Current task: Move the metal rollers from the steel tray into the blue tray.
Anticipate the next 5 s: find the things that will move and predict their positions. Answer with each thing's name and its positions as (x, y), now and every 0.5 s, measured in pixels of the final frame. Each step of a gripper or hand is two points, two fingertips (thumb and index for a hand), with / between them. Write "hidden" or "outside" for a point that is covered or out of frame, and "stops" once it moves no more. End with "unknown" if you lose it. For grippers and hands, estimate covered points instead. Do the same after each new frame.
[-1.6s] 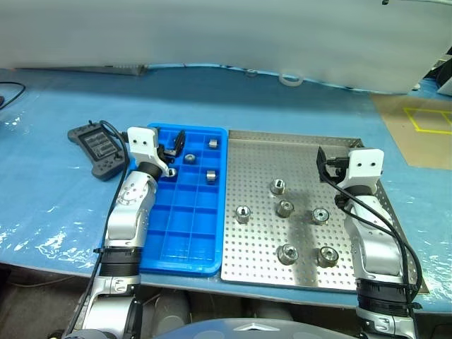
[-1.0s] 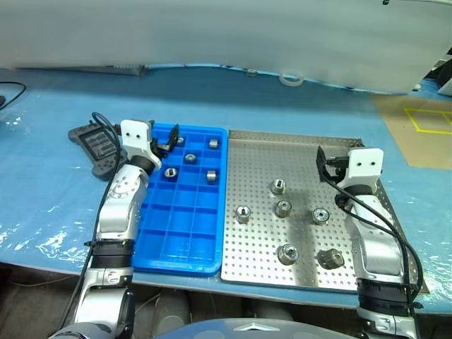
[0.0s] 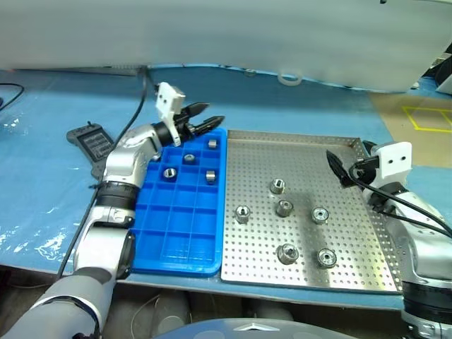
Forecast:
metal roller: (278, 186) (274, 185) (270, 183) (266, 182) (263, 182) (256, 179) (232, 174) (204, 167) (177, 169) (159, 177) (155, 180)
metal roller: (284, 208) (280, 206) (276, 205) (273, 202) (268, 198) (261, 196) (267, 199) (278, 203) (295, 208) (303, 211) (300, 210)
metal roller: (319, 215) (315, 212) (312, 209) (309, 206) (303, 203) (295, 200) (304, 204) (316, 210) (333, 221) (338, 228) (336, 226)
metal roller: (242, 214) (240, 213) (237, 213) (234, 212) (230, 212) (225, 213) (231, 213) (241, 213) (255, 216) (261, 216) (259, 214)
metal roller: (326, 258) (325, 253) (323, 249) (323, 245) (318, 241) (307, 237) (315, 243) (328, 249) (344, 262) (347, 268) (343, 266)
metal roller: (287, 254) (285, 251) (283, 249) (281, 247) (278, 245) (273, 242) (279, 245) (288, 250) (301, 258) stops
metal roller: (155, 156) (151, 158) (147, 160) (142, 162) (136, 165) (126, 170) hidden hidden hidden (182, 150) (182, 150)
left gripper: (209, 105)/(225, 117) (232, 127)/(244, 143) (255, 150)/(263, 169) (271, 167)/(278, 185) (266, 175)/(268, 189) (263, 173)/(268, 183) (242, 166)/(246, 179) (217, 157)/(221, 173) (191, 158)/(194, 174) (168, 166)/(177, 180) (182, 154)/(190, 171)
right gripper: (327, 150)/(363, 141) (323, 169)/(358, 160) (320, 188)/(354, 180) (321, 206)/(354, 199) (325, 215)/(359, 208) (323, 216)/(357, 208) (297, 203)/(325, 187) (265, 186)/(285, 161) (242, 184)/(253, 154) (237, 185)/(246, 158) (247, 183)/(260, 158)

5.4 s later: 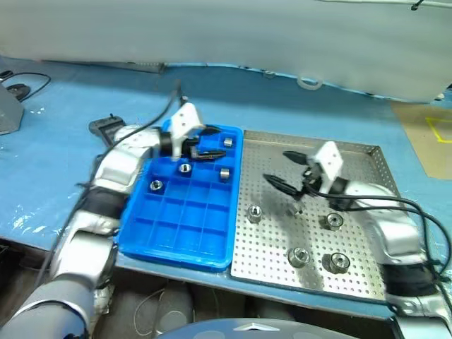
metal roller: (156, 186) (132, 200) (116, 212) (113, 215) (114, 214) hidden (165, 186) (156, 186) (156, 184) (158, 184) (154, 185)
metal roller: (295, 208) (273, 200) (258, 197) (256, 195) (264, 174) (217, 168) (168, 196) (148, 214) (126, 218) (140, 222) (138, 225)
metal roller: (333, 222) (309, 207) (295, 199) (292, 197) (291, 196) (290, 195) hidden (328, 223) (328, 223) (329, 224) (326, 220)
metal roller: (254, 214) (235, 211) (223, 211) (221, 211) (222, 210) (233, 211) (262, 215) (253, 213) (252, 213) (253, 213) (250, 212)
metal roller: (338, 263) (321, 245) (309, 235) (306, 233) (304, 232) (316, 240) (347, 266) (337, 263) (335, 265) (336, 265) (333, 260)
metal roller: (299, 257) (281, 246) (270, 241) (269, 239) (270, 238) (279, 243) (306, 259) (296, 257) (295, 258) (295, 257) (292, 254)
metal roller: hidden (145, 160) (126, 168) (123, 170) (123, 170) (139, 164) (180, 150) (173, 150) (174, 149) (176, 148) hidden
left gripper: (221, 129)/(226, 153) (287, 169)/(289, 193) (276, 186)/(276, 209) (267, 188)/(268, 204) (276, 169)/(278, 185) (227, 161)/(231, 176) (174, 187)/(184, 201) (157, 203)/(167, 215) (136, 207)/(144, 220) (140, 181)/(156, 205) (214, 152)/(226, 177)
right gripper: (263, 174)/(282, 153) (299, 186)/(330, 170) (305, 188)/(338, 174) (302, 186)/(335, 171) (289, 179)/(319, 161) (259, 177)/(278, 153) (224, 187)/(232, 160) (226, 188)/(233, 160) (226, 188)/(234, 160) (231, 186)/(240, 158) (265, 165)/(283, 142)

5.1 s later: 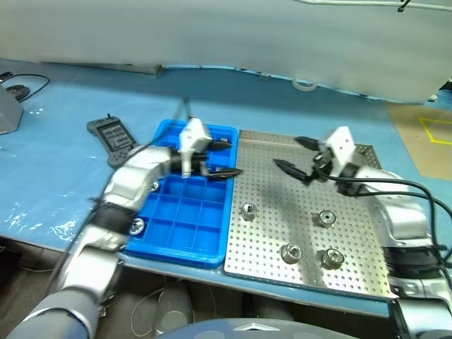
metal roller: (153, 186) hidden (104, 220) (93, 233) (88, 239) (92, 233) hidden hidden hidden hidden hidden
metal roller: (136, 226) hidden (98, 269) (91, 282) hidden hidden hidden hidden (139, 230) (137, 230) (135, 231)
metal roller: (326, 219) (303, 206) (282, 194) (273, 191) (272, 185) (251, 157) (222, 153) (197, 175) (172, 197) (173, 206) (168, 209)
metal roller: (249, 212) (231, 212) (215, 212) hidden hidden (207, 209) (217, 210) (234, 211) (251, 213) (249, 213) (247, 212)
metal roller: (333, 259) (313, 244) (294, 229) (285, 220) (282, 217) (287, 218) (300, 228) (317, 244) (334, 260) stops
metal roller: (291, 254) (275, 245) (261, 236) (254, 231) (251, 230) (254, 230) (265, 236) (280, 245) (295, 254) (293, 254) (291, 253)
metal roller: hidden hidden (112, 175) (98, 186) (91, 191) (96, 185) (116, 175) (143, 163) (170, 152) stops
left gripper: (232, 145)/(243, 171) (272, 165)/(280, 193) (287, 181)/(293, 207) (279, 183)/(282, 203) (278, 178)/(282, 192) (257, 149)/(264, 162) (228, 146)/(235, 159) (203, 168)/(209, 181) (179, 189)/(184, 203) (183, 192)/(190, 213) (186, 177)/(195, 200)
right gripper: (273, 160)/(294, 138) (316, 165)/(351, 151) (341, 177)/(385, 170) (342, 178)/(386, 170) (339, 176)/(381, 168) (300, 160)/(334, 144) (266, 160)/(292, 138) (251, 176)/(270, 151) (235, 191)/(249, 165) (238, 190)/(253, 164) (241, 189)/(256, 163)

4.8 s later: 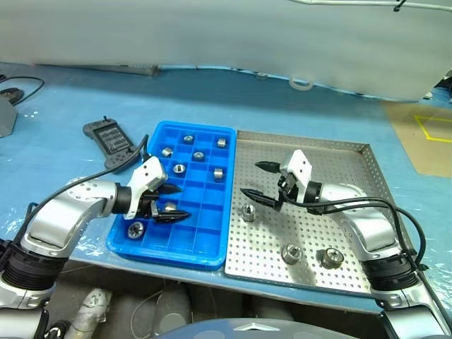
metal roller: hidden (148, 189) (149, 189) (147, 190) (145, 191) (146, 190) (146, 190) (151, 188) (158, 185) hidden hidden
metal roller: (136, 230) (134, 231) (134, 231) (132, 233) (131, 234) (131, 234) (131, 234) (135, 231) (142, 226) (143, 225) hidden
metal roller: (169, 208) (165, 210) (165, 209) (163, 210) (162, 210) (163, 210) (163, 210) (167, 209) (174, 206) (177, 206) (158, 214)
metal roller: (248, 213) (246, 212) (247, 212) (246, 212) (245, 211) (237, 200) (230, 189) (218, 185) (208, 190) (201, 190) (185, 193)
metal roller: (332, 258) (331, 257) (332, 256) (330, 255) (329, 254) (330, 255) (330, 257) (332, 258) hidden (340, 266) (325, 253)
metal roller: (292, 254) (291, 253) (291, 253) (289, 252) (289, 252) (289, 253) (290, 254) (293, 256) (298, 259) (299, 259) (285, 251)
metal roller: (167, 152) hidden hidden hidden hidden hidden (162, 153) (167, 151) (175, 149) (177, 148) (155, 155)
left gripper: (182, 190)/(191, 215) (190, 158)/(201, 179) (200, 150)/(210, 169) (200, 153)/(208, 170) (200, 155)/(207, 172) (185, 154)/(194, 171) (169, 153)/(180, 170) (150, 162)/(164, 179) (148, 165)/(164, 182) (177, 159)/(189, 177) (230, 165)/(237, 183)
right gripper: (240, 189)/(255, 164) (242, 188)/(258, 163) (245, 194)/(260, 169) (242, 208)/(254, 183) (237, 218)/(248, 193) (230, 207)/(238, 186) (223, 196)/(227, 179) (212, 191)/(216, 175) (202, 193)/(207, 171) (228, 186)/(235, 162) (296, 224)/(309, 202)

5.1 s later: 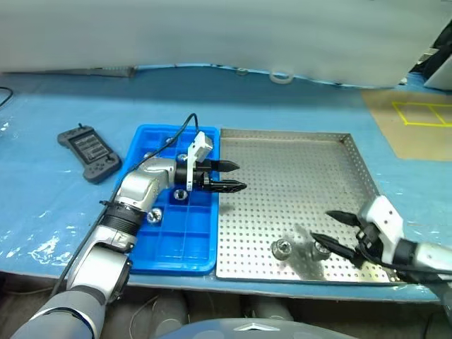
metal roller: hidden hidden (130, 201) (130, 202) (128, 203) hidden hidden (159, 186) (167, 181) (165, 181) hidden
metal roller: hidden hidden hidden hidden hidden hidden (116, 248) (142, 227) (148, 220) (147, 220) (134, 228)
metal roller: (154, 215) hidden hidden hidden hidden hidden (149, 221) (176, 207) (182, 202) (181, 203) (167, 207)
metal roller: (181, 194) (174, 196) hidden hidden hidden hidden (174, 198) (201, 190) (208, 187) (206, 187) (192, 189)
metal roller: (321, 250) (313, 242) (315, 241) (320, 239) (320, 232) (309, 205) (280, 180) (227, 180) (230, 207) (222, 218) (210, 218)
metal roller: (281, 249) (275, 243) (277, 243) (278, 245) (277, 245) (272, 243) (277, 247) (299, 260) (302, 261) (300, 261) (290, 254)
metal roller: (149, 157) (141, 161) (143, 162) (143, 162) (142, 163) hidden hidden (176, 150) (185, 147) (183, 147) hidden
left gripper: (240, 167)/(247, 186) (250, 174)/(255, 193) (247, 178)/(254, 199) (246, 181)/(254, 201) (242, 175)/(250, 195) (235, 166)/(242, 187) (207, 160)/(214, 182) (170, 171)/(182, 192) (161, 181)/(176, 201) (167, 179)/(182, 198) (215, 167)/(223, 187)
right gripper: (311, 234)/(326, 213) (314, 244)/(332, 227) (312, 244)/(328, 227) (310, 240)/(324, 225) (306, 234)/(317, 222) (294, 207)/(305, 194) (266, 186)/(273, 170) (218, 189)/(217, 173) (221, 218)/(220, 201) (220, 218)/(220, 194) (266, 207)/(273, 184)

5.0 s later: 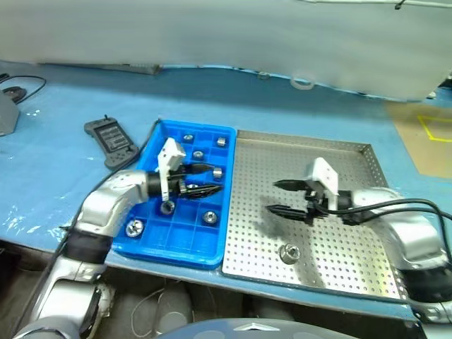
metal roller: (210, 218) (204, 220) (202, 220) (201, 221) (201, 221) (205, 220) stops
metal roller: (290, 254) (284, 250) (282, 248) (282, 247) (284, 248) (288, 251) (290, 251) (291, 251) (295, 253) (297, 256) (297, 258)
metal roller: hidden (157, 154) (153, 156) (150, 157) (150, 157) hidden (148, 131) (210, 181) (277, 247) stops
left gripper: (215, 167)/(223, 187) (239, 168)/(247, 190) (259, 172)/(265, 196) (273, 180)/(278, 206) (271, 160)/(279, 184) (244, 150)/(256, 170) (243, 146)/(255, 166) (245, 144)/(258, 163) (247, 144)/(261, 162) (253, 144)/(266, 163) (248, 141)/(263, 158)
right gripper: (266, 207)/(273, 184) (288, 202)/(303, 184) (297, 203)/(316, 188) (299, 205)/(321, 194) (285, 196)/(307, 186) (274, 182)/(294, 171) (272, 178)/(292, 168) (272, 179)/(292, 170) (276, 195)/(293, 182) (285, 230)/(296, 206) (293, 250)/(300, 227)
human hand: outside outside outside outside (115, 171)/(125, 170) (151, 155)/(158, 149) (143, 126)/(148, 123) (160, 127)/(166, 121) outside outside outside

